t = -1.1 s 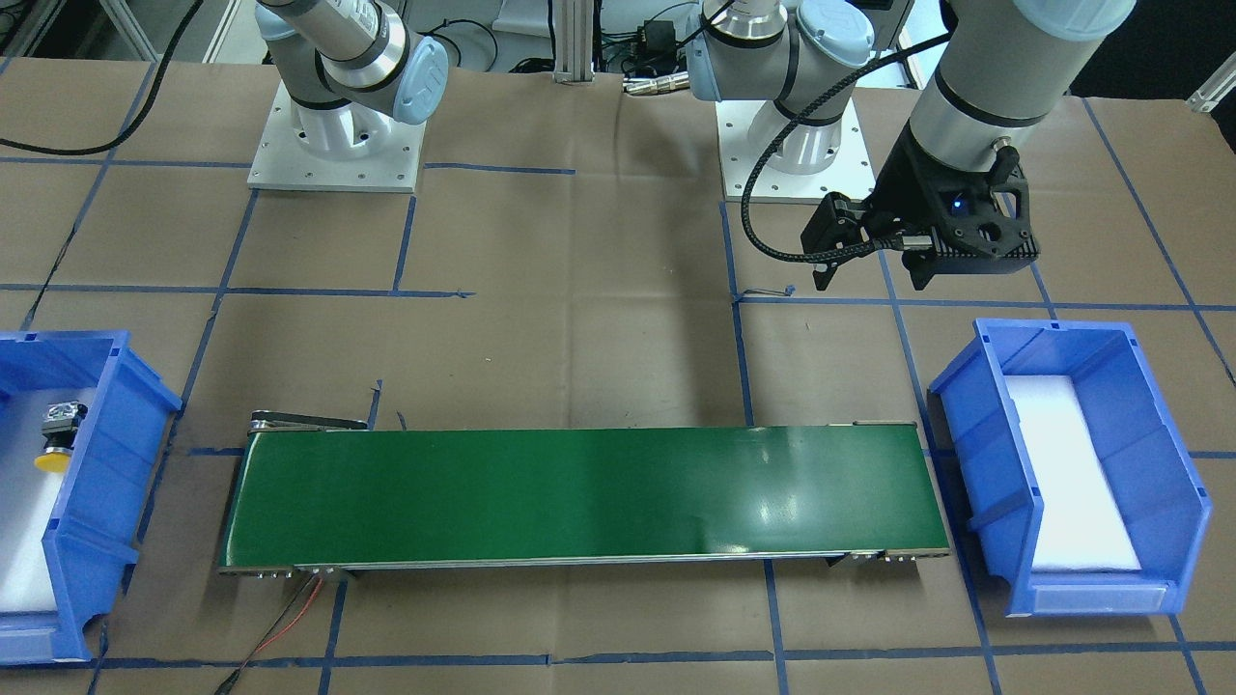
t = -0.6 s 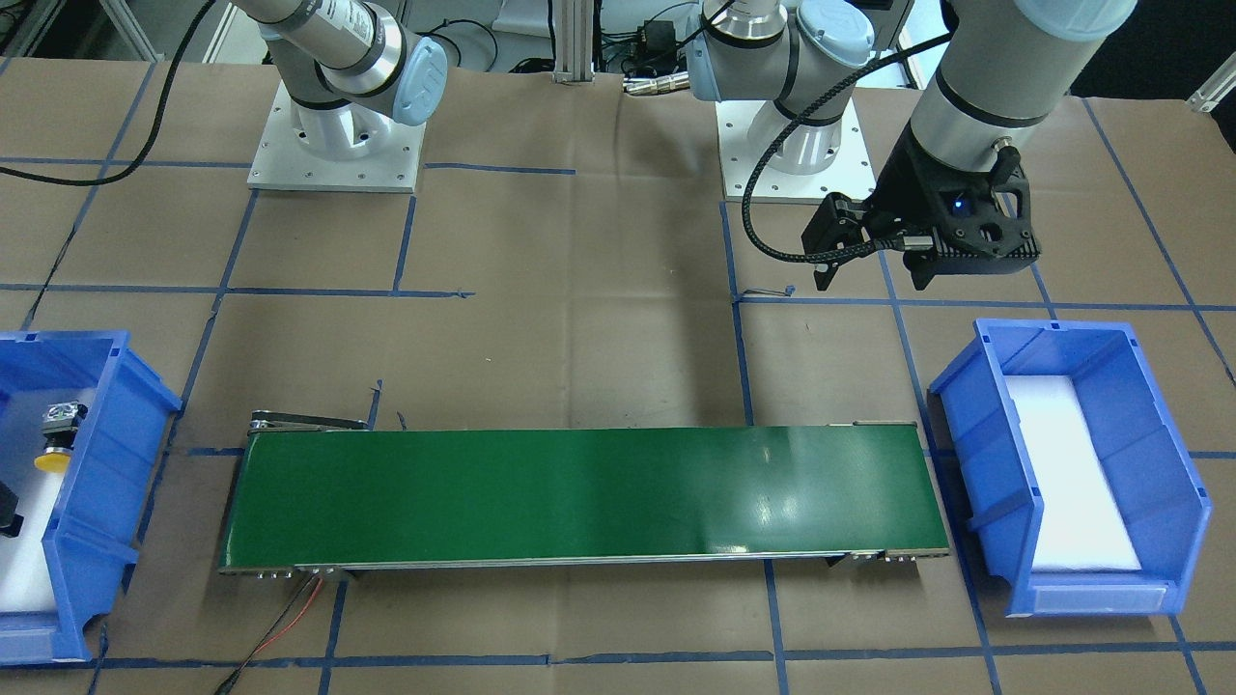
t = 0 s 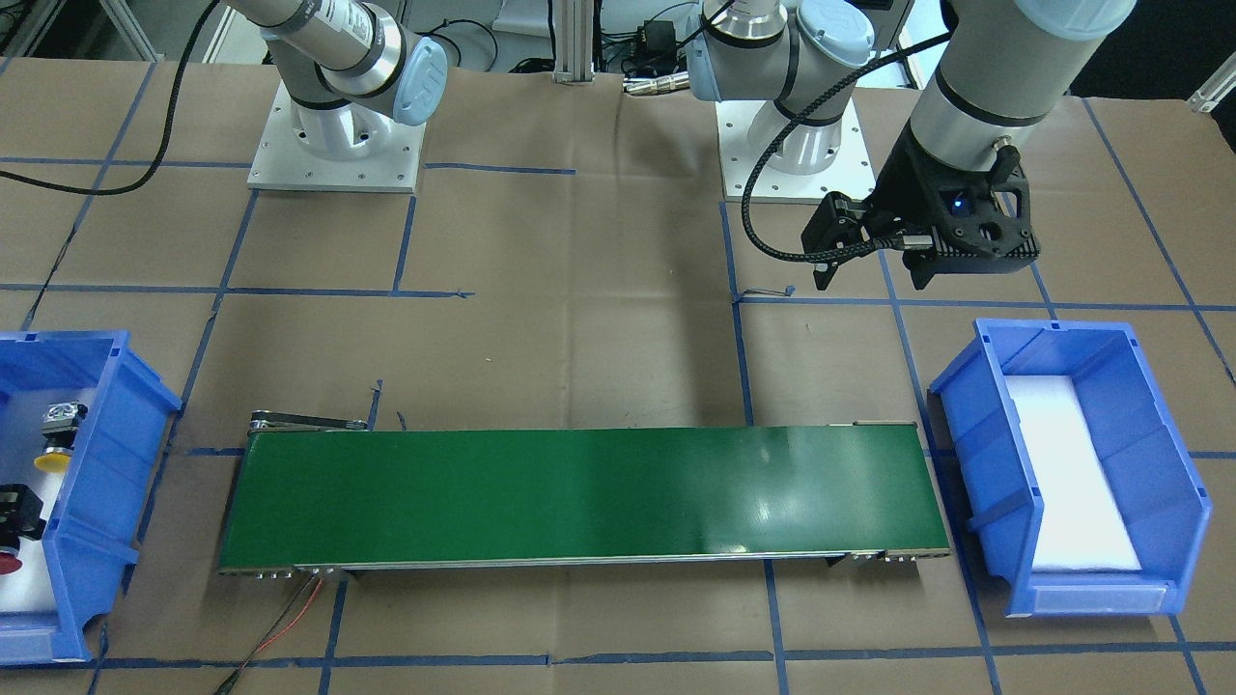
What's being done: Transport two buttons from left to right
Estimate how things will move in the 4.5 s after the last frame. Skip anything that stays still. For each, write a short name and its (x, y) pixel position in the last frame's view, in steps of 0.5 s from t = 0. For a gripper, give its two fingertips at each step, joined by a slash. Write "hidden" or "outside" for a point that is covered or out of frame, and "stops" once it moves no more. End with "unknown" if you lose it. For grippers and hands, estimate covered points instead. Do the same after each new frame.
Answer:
robot's right gripper: (50, 529)/(11, 531) (57, 529)/(16, 531) (58, 523)/outside outside (75, 436)/outside (265, 312)/(162, 310) (320, 240)/(222, 237) stops

